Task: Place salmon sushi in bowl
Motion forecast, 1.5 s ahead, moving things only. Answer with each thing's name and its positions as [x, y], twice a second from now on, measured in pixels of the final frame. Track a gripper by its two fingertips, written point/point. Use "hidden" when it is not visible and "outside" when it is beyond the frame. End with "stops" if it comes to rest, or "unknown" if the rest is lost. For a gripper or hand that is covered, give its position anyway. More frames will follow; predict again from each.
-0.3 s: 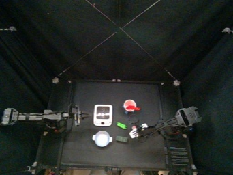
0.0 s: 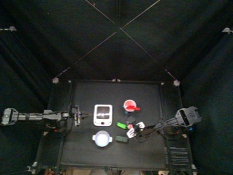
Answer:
salmon sushi: [130, 127] [115, 130] [106, 136] [104, 137]
robot's right gripper: [129, 131]/[134, 128] [115, 134]/[118, 128] [104, 140]/[106, 133] [101, 142]/[103, 136]

